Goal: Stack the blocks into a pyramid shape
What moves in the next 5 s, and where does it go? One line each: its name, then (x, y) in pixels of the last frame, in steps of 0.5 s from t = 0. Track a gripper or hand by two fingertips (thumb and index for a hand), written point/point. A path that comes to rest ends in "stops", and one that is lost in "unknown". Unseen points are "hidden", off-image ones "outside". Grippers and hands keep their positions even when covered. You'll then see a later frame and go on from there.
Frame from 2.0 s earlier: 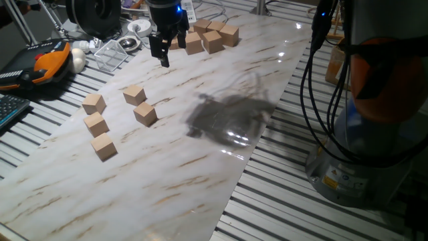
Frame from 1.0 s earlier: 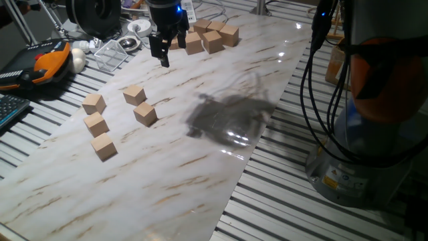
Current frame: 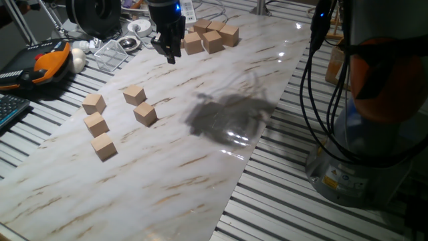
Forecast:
gripper: (171, 62)/(177, 56) (174, 59)/(174, 59) (174, 59)/(174, 59) (174, 59)/(174, 59) (173, 63)/(173, 63) (172, 66)/(172, 66) (170, 70)/(170, 70) (169, 71)/(169, 71) (168, 73)/(168, 73) (164, 74)/(164, 74) (161, 79)/(161, 79)

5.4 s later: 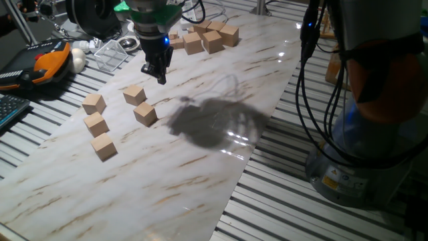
gripper: (161, 81)/(161, 81) (159, 85)/(159, 85) (158, 87)/(158, 87) (158, 89)/(158, 89) (158, 90)/(158, 90) (156, 90)/(156, 90) (156, 90)/(156, 90) (156, 90)/(156, 90) (143, 99)/(143, 99) (133, 108)/(133, 108) (130, 108)/(130, 108)

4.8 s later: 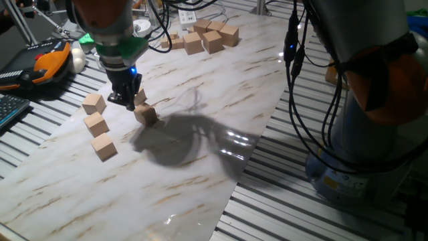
hand on the left: outside outside outside (3, 25)/(7, 25) (5, 20)/(11, 21) (7, 16)/(13, 19) (8, 18)/(15, 21) (11, 21)/(16, 24) (13, 23)/(18, 26) (14, 25)/(19, 28) (16, 27)/(21, 30)
gripper: (130, 107)/(130, 107) (129, 107)/(130, 107) (126, 110)/(135, 101) (125, 110)/(139, 96) (125, 109)/(139, 95) (124, 106)/(139, 92) (132, 105)/(143, 93) (135, 107)/(145, 96) (135, 111)/(148, 97) (136, 112)/(150, 99) (138, 115)/(152, 102)

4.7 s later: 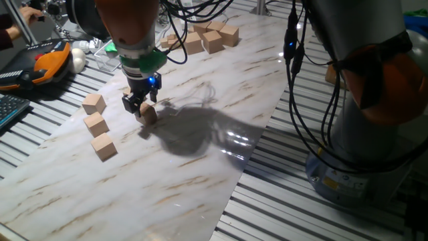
wooden cube: (145, 114) (145, 114) (145, 114) (141, 117) (137, 121) (134, 123) (132, 125) (130, 127) stops
hand on the left: (15, 26)/(20, 29) (16, 27)/(21, 30) (16, 27)/(21, 30) (13, 25)/(20, 28) (10, 22)/(19, 27) (9, 20)/(18, 26) stops
gripper: (137, 113)/(151, 100) (138, 117)/(152, 104) (139, 118)/(149, 108) (135, 119)/(144, 110) (130, 124)/(139, 114) (127, 125)/(136, 116) (126, 127)/(135, 117) (124, 128)/(134, 118) (122, 131)/(132, 122) stops

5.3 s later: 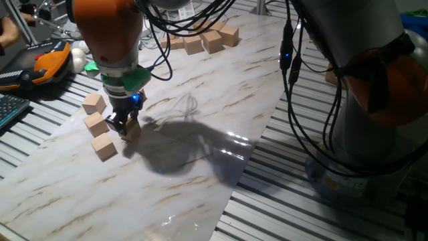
hand on the left: (7, 18)/(16, 23) (11, 19)/(16, 22) (11, 20)/(16, 22) (11, 20)/(16, 23) (11, 20)/(16, 23) (11, 20)/(16, 23) (11, 20)/(16, 23) (11, 19)/(16, 22) (10, 18)/(15, 21) (8, 16)/(13, 19) (4, 13)/(9, 16)
gripper: (123, 131)/(132, 122) (124, 132)/(131, 122) (122, 132)/(131, 122) (120, 133)/(128, 122) (117, 133)/(126, 123) (117, 133)/(125, 123) (116, 133)/(125, 123) (116, 134)/(125, 123) (114, 135)/(126, 121) (111, 130)/(125, 115) (97, 131)/(112, 114)

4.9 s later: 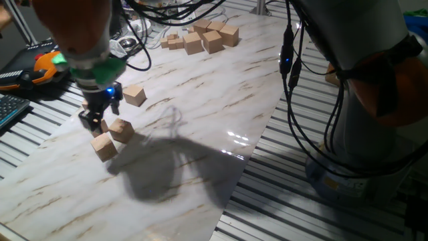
gripper: (100, 129)/(115, 113) (93, 141)/(109, 124) (95, 139)/(109, 127) (95, 138)/(110, 129) (95, 141)/(111, 133) (95, 143)/(111, 135) (94, 145)/(110, 137) (90, 147)/(112, 135) (90, 148)/(112, 136) (90, 150)/(112, 138) (94, 149)/(109, 140)

